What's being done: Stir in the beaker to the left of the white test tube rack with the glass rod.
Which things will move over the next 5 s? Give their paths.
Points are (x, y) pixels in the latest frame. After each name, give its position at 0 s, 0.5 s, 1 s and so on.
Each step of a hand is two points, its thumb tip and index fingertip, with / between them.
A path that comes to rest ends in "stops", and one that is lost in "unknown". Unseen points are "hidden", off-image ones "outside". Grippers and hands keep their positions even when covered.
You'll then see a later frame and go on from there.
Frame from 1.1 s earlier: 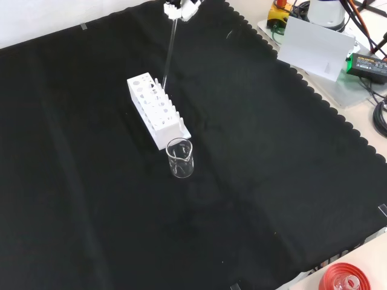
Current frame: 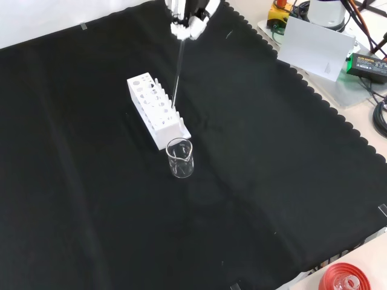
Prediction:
glass rod: (178, 70) (183, 87) (183, 99) (184, 109) (184, 116) (183, 121) (184, 130) (188, 140) (184, 144) (174, 142) (178, 137)
white five-fingered robot hand: (189, 37)/(183, 37) (194, 53)/(187, 55) (194, 65)/(188, 68) (194, 77)/(188, 79) (193, 84)/(187, 87) (192, 90)/(186, 93) (191, 100)/(185, 104) (196, 113)/(190, 117) (191, 117)/(185, 121) (180, 114)/(174, 118) (182, 108)/(177, 112)

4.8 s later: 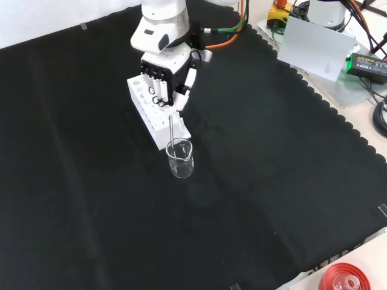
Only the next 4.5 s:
glass rod: (172, 138) (190, 135) (187, 143) (174, 144) (176, 137) (178, 140) (178, 145) (178, 146) (182, 141) (190, 135)
white five-fingered robot hand: (175, 109)/(170, 113) (198, 106)/(193, 109) (194, 115)/(189, 120) (176, 116)/(171, 120) (180, 108)/(175, 111) (181, 111)/(176, 115) (181, 118)/(175, 122) (180, 119)/(175, 123) (186, 112)/(181, 115) (199, 106)/(193, 111)

